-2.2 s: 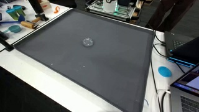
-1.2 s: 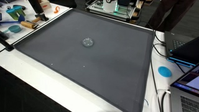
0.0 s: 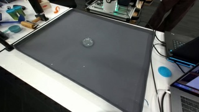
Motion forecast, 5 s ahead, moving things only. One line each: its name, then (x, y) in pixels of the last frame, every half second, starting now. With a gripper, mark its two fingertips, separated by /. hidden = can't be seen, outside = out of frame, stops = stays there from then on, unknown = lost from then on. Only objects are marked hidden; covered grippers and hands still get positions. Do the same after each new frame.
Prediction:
gripper: outside outside outside (83, 12)/(99, 20) (86, 22)/(100, 30) (87, 25)/(101, 33) (86, 26)/(100, 33) (80, 23)/(93, 31) (73, 19)/(84, 25) (69, 18)/(78, 22) (69, 19)/(75, 21)

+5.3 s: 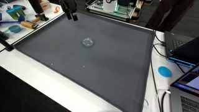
gripper: (70, 20)/(76, 21) (72, 21)/(78, 21) (74, 21)/(81, 22) (76, 20)/(85, 22) (81, 20)/(92, 23) (84, 20)/(96, 24) (84, 27)/(96, 31) (83, 33)/(95, 36) (82, 37)/(93, 40) (81, 38)/(92, 42) (82, 39)/(92, 43)

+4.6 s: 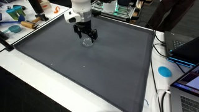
gripper: (81, 38)/(92, 42) (83, 40)/(91, 43) (86, 42)/(88, 42) (87, 42)/(87, 42) (87, 42)/(87, 42) (86, 41)/(89, 43) (82, 39)/(91, 43) (81, 39)/(92, 43) (79, 34)/(91, 39) (79, 19)/(92, 24) (84, 5)/(99, 11)

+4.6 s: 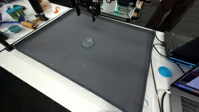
gripper: (79, 15)/(93, 21) (85, 4)/(101, 10) (88, 8)/(105, 16) (90, 19)/(104, 27) (91, 26)/(105, 34) (89, 29)/(103, 36) (82, 28)/(97, 37) (70, 24)/(85, 34) (66, 21)/(76, 30) (66, 23)/(71, 30) (75, 24)/(76, 29)

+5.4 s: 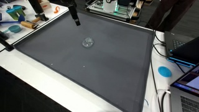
gripper: (77, 20)/(79, 26) (80, 18)/(82, 22) (83, 17)/(86, 21) (83, 16)/(90, 20) (85, 14)/(94, 18) (86, 11)/(98, 15) (84, 10)/(98, 13) (84, 9)/(98, 13) (84, 13)/(95, 18) (86, 21)/(91, 29) (89, 26)/(88, 35)

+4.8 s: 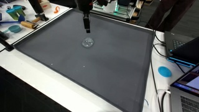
gripper: (88, 24)/(88, 33) (90, 30)/(87, 38) (89, 34)/(85, 42) (91, 36)/(86, 43) (91, 37)/(86, 44) (90, 38)/(86, 44) (88, 41)/(87, 43) (88, 42)/(87, 42) (88, 42)/(87, 43) (89, 39)/(85, 44) (89, 37)/(84, 45)

